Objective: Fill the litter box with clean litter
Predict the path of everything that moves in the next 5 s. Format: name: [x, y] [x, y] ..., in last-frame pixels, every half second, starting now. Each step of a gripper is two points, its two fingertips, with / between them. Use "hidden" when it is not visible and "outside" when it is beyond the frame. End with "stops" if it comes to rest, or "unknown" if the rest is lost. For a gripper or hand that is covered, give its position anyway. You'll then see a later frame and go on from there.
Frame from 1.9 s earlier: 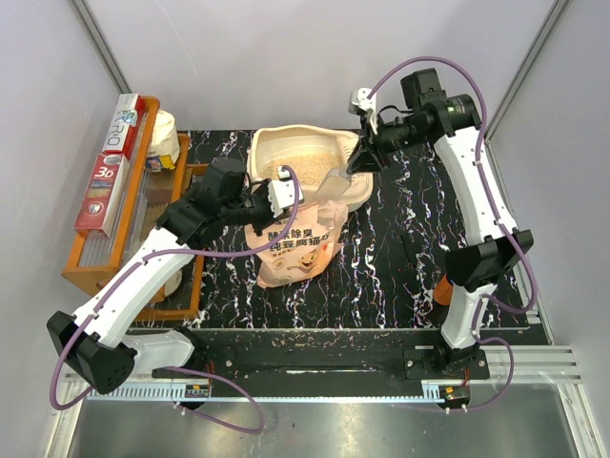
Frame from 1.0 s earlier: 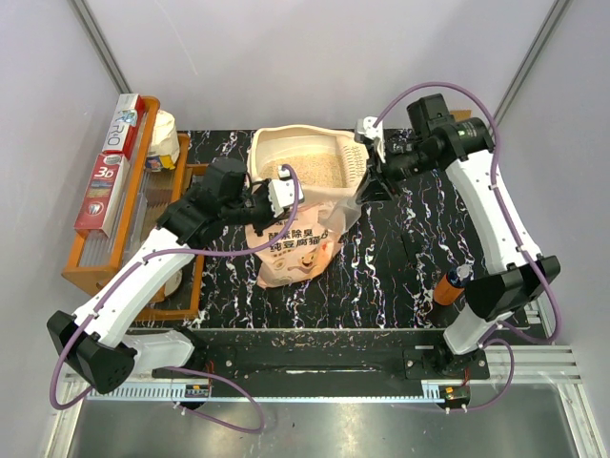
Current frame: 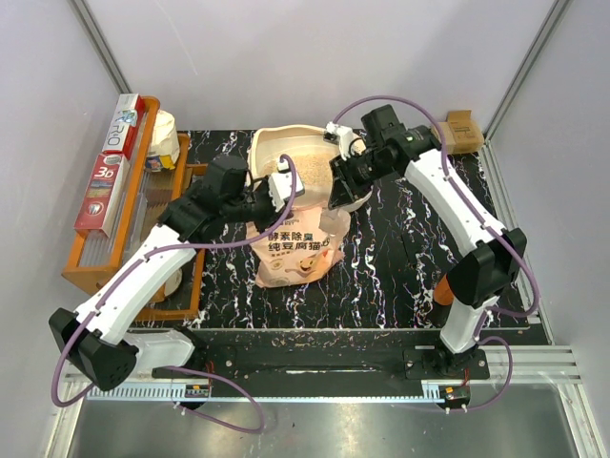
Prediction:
pink cat litter bag: [296, 242] [304, 241] [312, 240] [318, 239] [317, 239] [316, 239] [314, 239] [304, 234] [300, 234] [296, 234] [295, 235]
clear plastic scoop: [335, 215] [339, 215] [343, 215] [347, 215] [350, 212] [353, 208] [356, 206] [354, 207] [354, 201] [355, 192] [353, 167]
robot's left gripper: [293, 213]/[294, 214] [322, 206]/[323, 207] [331, 204]/[331, 205] [334, 204]/[335, 205] [334, 204]/[334, 205] [320, 204]/[321, 205] [311, 206]/[311, 206] [300, 206]/[300, 207] [294, 208]/[294, 208] [289, 204]/[289, 205] [286, 203]/[286, 203]
robot's right gripper: [330, 206]/[334, 203] [349, 206]/[355, 205] [345, 220]/[350, 219] [335, 222]/[339, 222] [336, 217]/[337, 220] [349, 210]/[350, 213] [359, 195]/[360, 198] [368, 190]/[369, 194] [371, 182]/[372, 186] [376, 175]/[376, 180] [374, 154]/[374, 158]

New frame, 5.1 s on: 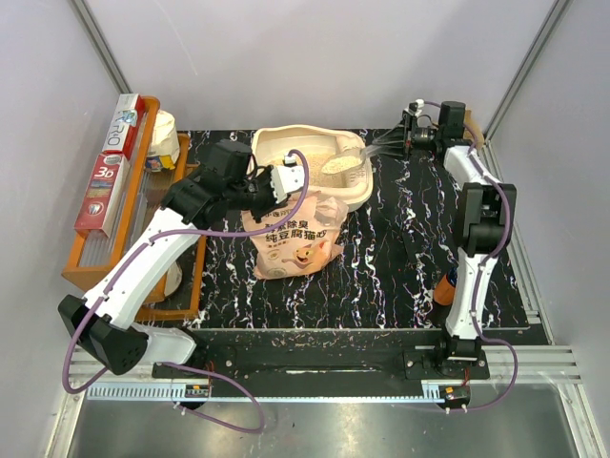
pink cat litter bag: [295, 235] [295, 235] [295, 237] [295, 239] [295, 239] [295, 239] [295, 238] [302, 235] [309, 233] [316, 234] [316, 236]
clear plastic scoop: [353, 158] [324, 144] [317, 137] [317, 149] [345, 163] [334, 190] [330, 213] [336, 210] [343, 208] [344, 215] [344, 216]
robot's left gripper: [286, 203]/[287, 203] [287, 203]/[287, 203] [283, 208]/[283, 209] [283, 212]/[283, 213] [285, 212]/[285, 213] [285, 212]/[285, 213] [285, 204]/[291, 220] [297, 218]/[298, 219] [310, 213]/[310, 214] [321, 213]/[321, 214] [327, 211]/[327, 212]
robot's right gripper: [372, 145]/[371, 150] [340, 130]/[342, 133] [329, 131]/[333, 131] [324, 116]/[329, 113] [358, 146]/[362, 142] [343, 175]/[345, 170] [329, 208]/[331, 204] [331, 205]/[336, 204] [344, 205]/[349, 204] [339, 220]/[344, 219] [333, 222]/[337, 222]

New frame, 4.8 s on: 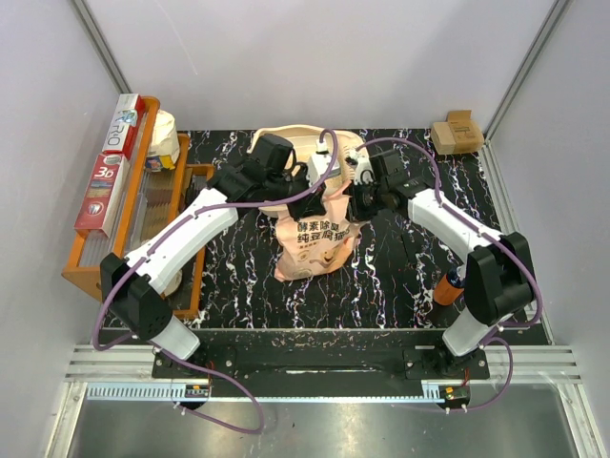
pink cat litter bag: [315, 235] [316, 237] [321, 239] [313, 234] [306, 233] stops
clear plastic scoop: [345, 217] [342, 214] [345, 211] [351, 203] [353, 203] [354, 201] [356, 196] [357, 195] [359, 186] [361, 165] [333, 146]
robot's left gripper: [326, 211]/[326, 212] [327, 210]/[327, 211] [326, 209]/[327, 210] [313, 208]/[313, 209] [302, 210]/[302, 211] [300, 208]/[300, 209] [299, 207]/[299, 208] [297, 206]/[298, 207] [297, 204]/[298, 205] [298, 200]/[299, 201] [298, 199]/[298, 200]
robot's right gripper: [335, 222]/[339, 221] [328, 219]/[331, 221] [343, 214]/[344, 216] [352, 193]/[353, 196] [363, 189]/[363, 193] [368, 185]/[368, 189] [380, 178]/[379, 182] [381, 179]/[380, 183] [383, 168]/[382, 173] [382, 153]/[382, 158] [353, 129]/[354, 132]

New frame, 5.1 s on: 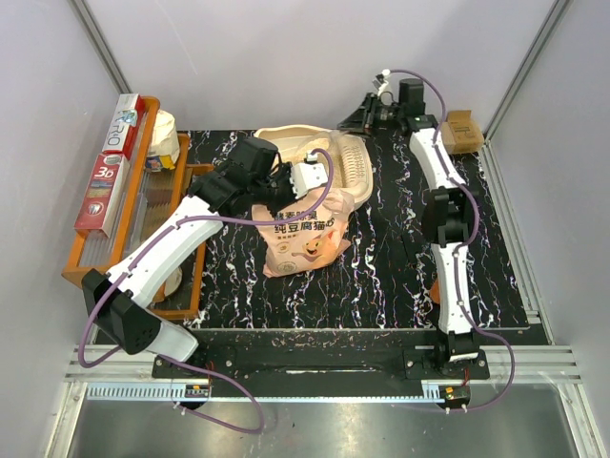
pink cat litter bag: [303, 233] [303, 233] [303, 234] [303, 234] [303, 234] [303, 232] [304, 232] [302, 233] [297, 237] [292, 242] [291, 242]
clear plastic scoop: [322, 141] [332, 134] [342, 127] [338, 161] [334, 195] [336, 206] [336, 211] [328, 222] [321, 220] [313, 218] [311, 213]
robot's left gripper: [298, 199]/[298, 200] [295, 204]/[295, 205] [295, 206]/[296, 207] [296, 205]/[297, 206] [296, 205]/[296, 206] [297, 206]/[298, 207] [299, 207]/[299, 208] [302, 211]/[302, 212] [302, 215]/[303, 216] [300, 218]/[300, 219] [295, 217]/[295, 218]
robot's right gripper: [339, 129]/[341, 131] [344, 133]/[348, 134] [352, 114]/[356, 113] [368, 152]/[371, 148] [341, 186]/[342, 182] [337, 202]/[342, 200] [331, 212]/[336, 210] [318, 226]/[323, 224] [310, 233]/[313, 233] [304, 228]/[306, 230] [311, 213]/[312, 216]

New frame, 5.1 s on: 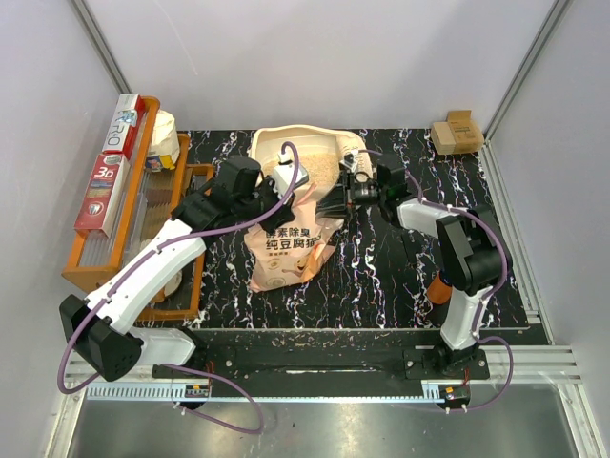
clear plastic scoop: [312, 212] [325, 207] [330, 205] [334, 203] [338, 199] [339, 188] [338, 173] [336, 159] [332, 150] [322, 150] hidden
robot's left gripper: [294, 217]/[295, 217] [290, 214]/[291, 215] [288, 214]/[288, 215] [287, 214]/[288, 215] [286, 212]/[286, 213] [281, 208]/[282, 209] [279, 203]/[280, 204] [278, 201]/[279, 202] [280, 201]/[280, 202] [283, 202]/[283, 203] [288, 207]/[289, 208]
robot's right gripper: [314, 209]/[315, 213] [331, 197]/[332, 200] [343, 192]/[343, 195] [352, 189]/[352, 192] [358, 185]/[358, 189] [360, 173]/[359, 177] [361, 162]/[360, 166] [357, 146]/[356, 150] [352, 138]/[353, 141] [329, 142]/[333, 142] [337, 126]/[342, 122]

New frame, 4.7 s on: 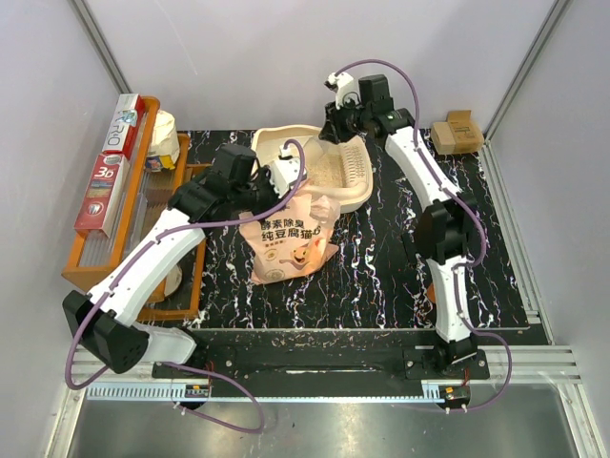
pink cat litter bag: [290, 236] [293, 235] [295, 235] [295, 235] [296, 234] [298, 234] [301, 233] [306, 231] stops
clear plastic scoop: [317, 146] hidden hidden hidden hidden [396, 227] stops
robot's left gripper: [285, 205]/[286, 206] [289, 206]/[290, 207] [290, 207]/[290, 208] [290, 207]/[291, 208] [293, 207]/[293, 208] [294, 207]/[294, 208] [297, 208]/[297, 209] [304, 206]/[305, 207] [306, 209]/[307, 210] stops
robot's right gripper: [323, 136]/[326, 133] [373, 138]/[378, 134] [397, 186]/[400, 180] [393, 217]/[397, 208] [383, 247]/[391, 229] [361, 208]/[376, 193] [336, 205]/[350, 198] [346, 207]/[346, 207] [364, 216]/[373, 207] [356, 230]/[358, 215] [345, 230]/[346, 218]

